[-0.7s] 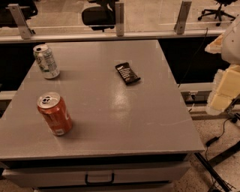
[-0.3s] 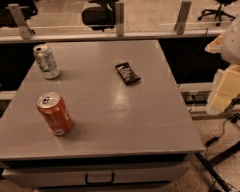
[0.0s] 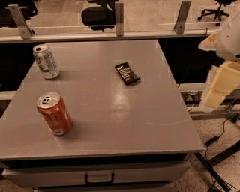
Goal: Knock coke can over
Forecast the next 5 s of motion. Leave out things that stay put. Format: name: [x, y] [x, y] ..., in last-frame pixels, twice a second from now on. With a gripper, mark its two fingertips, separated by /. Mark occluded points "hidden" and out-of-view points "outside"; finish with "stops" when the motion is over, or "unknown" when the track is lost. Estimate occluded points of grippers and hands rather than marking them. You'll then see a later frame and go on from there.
red coke can: [55, 114] [55, 114] [55, 114] [55, 114] [55, 114] [55, 114] [57, 111] [61, 106] [64, 101] [76, 87] [95, 84]
robot gripper: [205, 109]/[200, 47] [174, 105]/[170, 45] [136, 109]/[137, 49] [99, 121]/[106, 62] [75, 128]/[84, 69] [56, 132]/[66, 73] [51, 127]/[60, 78] [53, 119]/[59, 83] [55, 111]/[59, 88] [68, 96]/[70, 74] [90, 95]/[89, 72]

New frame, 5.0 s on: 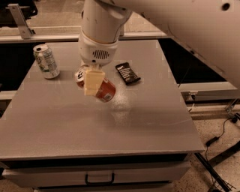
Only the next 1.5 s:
red coke can: [95, 84] [100, 86] [101, 91] [101, 95]
robot gripper: [90, 95]/[89, 72] [95, 97]/[92, 75] [97, 102]/[94, 78] [98, 107]/[93, 81]

